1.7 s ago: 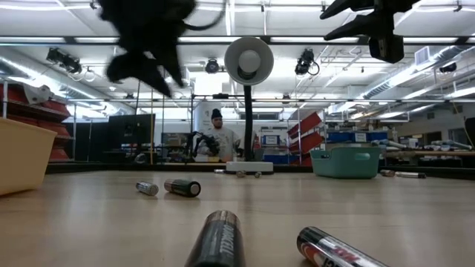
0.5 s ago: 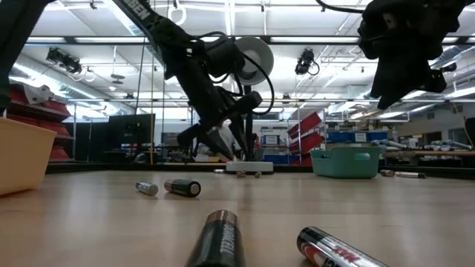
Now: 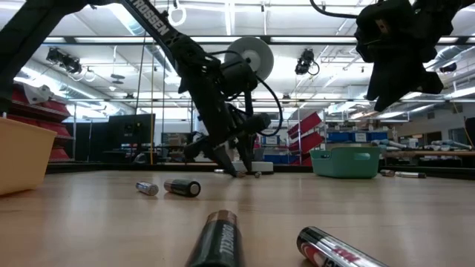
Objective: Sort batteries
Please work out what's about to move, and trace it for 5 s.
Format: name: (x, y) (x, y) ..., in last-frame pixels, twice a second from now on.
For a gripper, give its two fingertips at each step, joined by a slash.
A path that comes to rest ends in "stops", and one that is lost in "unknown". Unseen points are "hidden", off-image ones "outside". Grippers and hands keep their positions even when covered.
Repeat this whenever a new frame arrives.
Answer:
black and copper battery: (240, 174) (226, 173) (199, 160) (158, 115) (90, 75) hidden hidden hidden hidden hidden hidden
robot's left gripper: (235, 178)/(250, 173) (222, 180)/(226, 180) (191, 162)/(196, 163) (146, 119)/(149, 119) (84, 76)/(80, 73) (12, 60)/(2, 55) outside (72, 96)/(68, 84) (198, 85)/(189, 80) (200, 154)/(178, 156) (202, 190)/(178, 195)
robot's right gripper: (370, 99)/(377, 107) (372, 99)/(378, 107) (372, 99)/(378, 107) (363, 101)/(368, 108) (312, 54)/(316, 66) (306, 51)/(310, 62) (311, 56)/(316, 68) (311, 55)/(316, 67) (313, 52)/(318, 64) (322, 43)/(326, 57) (323, 44)/(327, 58)

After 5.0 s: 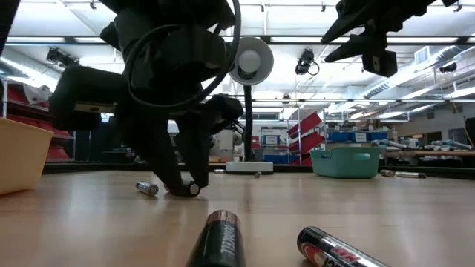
black and copper battery: (182, 188) (168, 150) (154, 113) (88, 73) hidden hidden hidden hidden hidden hidden hidden
robot's left gripper: (202, 190)/(178, 195) (194, 192)/(187, 193) (181, 118)/(179, 115) (92, 77)/(90, 73) outside outside (84, 83)/(84, 78) (141, 64)/(145, 60) (165, 76)/(168, 72) (178, 77)/(181, 74) (181, 78)/(185, 76)
robot's right gripper: (323, 44)/(327, 58) (324, 45)/(328, 59) (325, 49)/(329, 63) (321, 60)/(325, 72) (325, 74)/(331, 84) (317, 79)/(325, 88) (323, 91)/(334, 100) (375, 125)/(386, 127) (385, 164)/(394, 165) (387, 174)/(395, 174) (386, 175)/(389, 175)

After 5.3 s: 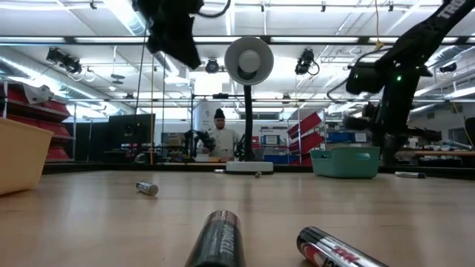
black and copper battery: (387, 161) (357, 114) (321, 54) (316, 14) (302, 12) (296, 8) (296, 7) (293, 4) (286, 2) hidden hidden
robot's left gripper: (196, 68)/(200, 65) (236, 31)/(240, 21) (297, 5)/outside (298, 16)/outside (299, 22)/outside (302, 7)/outside outside (300, 1)/outside outside outside outside
robot's right gripper: (376, 162)/(379, 163) (352, 114)/(354, 116) (324, 53)/(324, 56) (316, 15)/(316, 19) (299, 12)/(299, 16) (295, 5)/(294, 9) outside/(294, 12) (294, 29)/(297, 52) (307, 68)/(312, 85) (312, 78)/(316, 93) (312, 83)/(317, 95)

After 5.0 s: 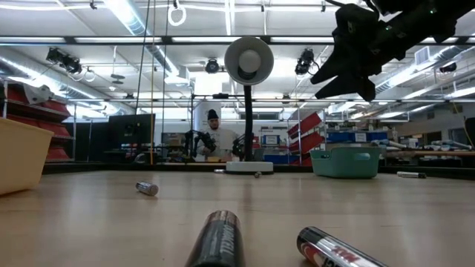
black and copper battery: hidden hidden hidden hidden (147, 24) (89, 51) hidden hidden hidden hidden hidden
robot's left gripper: outside outside outside outside (197, 2)/outside (106, 55)/(108, 48) (7, 102)/(3, 97) outside (1, 96)/outside outside (170, 9)/outside
robot's right gripper: (312, 83)/(317, 95) (313, 83)/(317, 95) (313, 83)/(317, 95) (312, 85)/(317, 96) (296, 92)/(299, 105) (270, 12)/(267, 34) (268, 9)/(267, 32) outside outside/(257, 9) (256, 20)/(275, 59) outside

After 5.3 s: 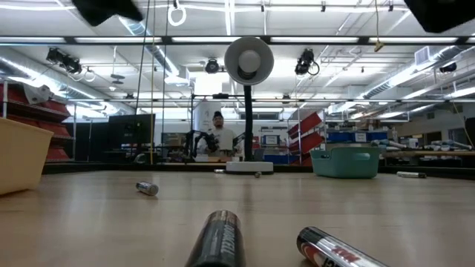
black and copper battery: (218, 243) (218, 243) (218, 243) (218, 243) (215, 232) (211, 222) (211, 212) (218, 206) (224, 199) (265, 198) (299, 202)
robot's left gripper: (143, 21)/outside (91, 40)/(74, 16) (82, 36)/(63, 10) (78, 43)/(58, 21) (74, 51)/(56, 33) (49, 53)/(21, 31) (39, 51)/(9, 26) (38, 51)/(10, 26) (38, 51)/(13, 28) (36, 63)/(14, 47) (98, 29)/(93, 13)
robot's right gripper: outside (189, 104)/(266, 154) (196, 160)/(269, 197) (213, 227)/(269, 247) (224, 234)/(235, 237) (206, 223)/(221, 227) (213, 219)/(219, 220) (206, 207)/(224, 211) (219, 207)/(246, 207) (279, 200)/(279, 200) (273, 107)/(273, 107)

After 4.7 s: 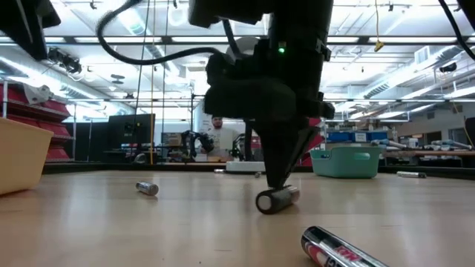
black and copper battery: (277, 200) (314, 203) (356, 207) (406, 211) (450, 216) hidden (414, 191) (237, 58) hidden hidden hidden
robot's left gripper: (42, 60)/(24, 44) (123, 22)/(123, 8) outside outside outside outside outside outside outside outside outside
robot's right gripper: (274, 177)/(274, 176) (244, 67)/(244, 67) (249, 89)/(248, 90) (392, 128)/(363, 131) (467, 137)/(413, 137) outside (341, 169)/(336, 169) (164, 2)/(166, 6) outside outside outside

